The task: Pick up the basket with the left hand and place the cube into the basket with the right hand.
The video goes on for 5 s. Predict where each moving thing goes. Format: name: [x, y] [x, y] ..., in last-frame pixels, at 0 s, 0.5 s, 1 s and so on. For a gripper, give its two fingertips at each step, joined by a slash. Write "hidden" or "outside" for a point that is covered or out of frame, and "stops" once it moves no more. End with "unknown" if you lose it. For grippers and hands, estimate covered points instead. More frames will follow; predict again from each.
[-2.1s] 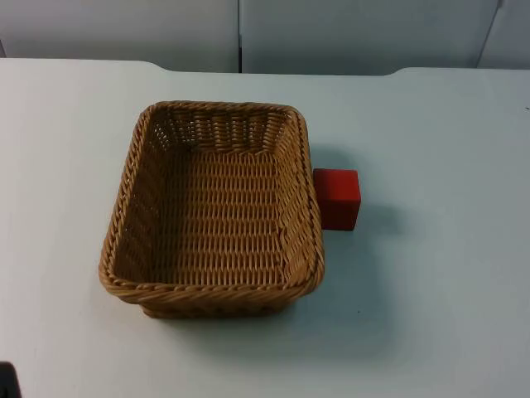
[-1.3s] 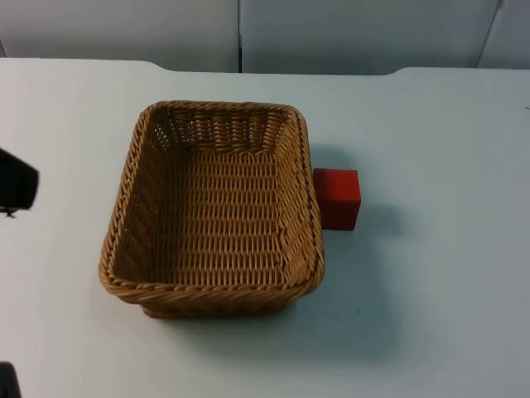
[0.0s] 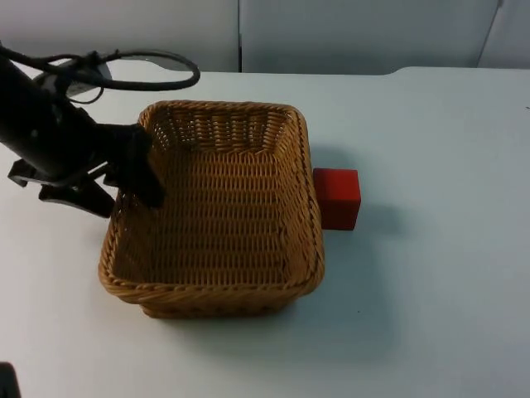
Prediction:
brown wicker basket: [214, 208] [204, 207] [220, 147] [223, 118] [222, 114] stops
robot's left gripper: [113, 211]/[154, 201] [142, 188]/[149, 186] [159, 124]/[166, 120] [157, 100]/[164, 97] [154, 97]/[162, 93] stops
robot's right gripper: outside outside outside outside outside outside outside outside outside outside [447, 182]/[492, 146]

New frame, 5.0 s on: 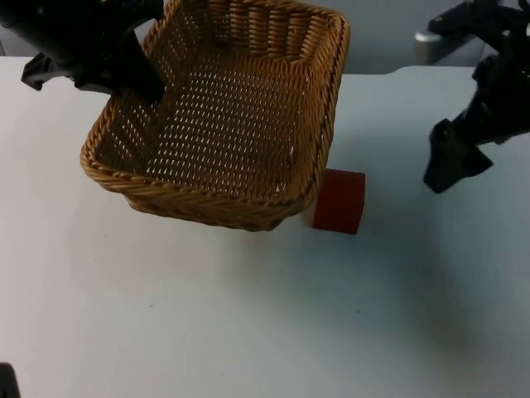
brown wicker basket: [221, 114] [221, 114] [221, 114] [221, 114] [217, 109] [213, 103] [216, 105] [215, 105] [214, 106] stops
red cube: [339, 201] [339, 201] [339, 201] [339, 201] [337, 201] [354, 134] [382, 34] hidden [221, 22] [220, 94] [220, 96]
robot's left gripper: [154, 97]/[162, 93] [154, 97]/[162, 93] [154, 97]/[162, 93] [154, 97]/[162, 93] [149, 94]/[157, 90] [145, 86]/[152, 83] stops
robot's right gripper: [447, 182]/[492, 146] [373, 204]/[386, 164] [370, 239]/[382, 192] [363, 229]/[367, 173] [331, 253]/[336, 197] [338, 189]/[352, 161] outside outside [205, 53]/[244, 16] outside outside

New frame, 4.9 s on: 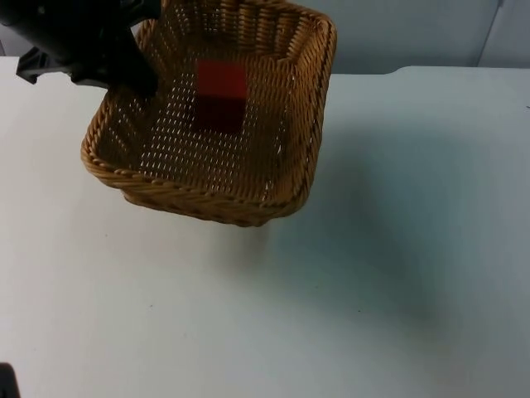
brown wicker basket: [213, 109] [211, 107] [209, 104] [210, 105] [232, 153] [245, 184] stops
red cube: [220, 96] [218, 94] [216, 92] [216, 94] [237, 142] [250, 174] stops
robot's left gripper: [146, 88]/[154, 85] [146, 88]/[154, 85] [143, 84]/[151, 81] [141, 80]/[149, 77] [177, 150]/[184, 147] [168, 171]/[204, 158] [177, 64]/[200, 58] outside outside stops

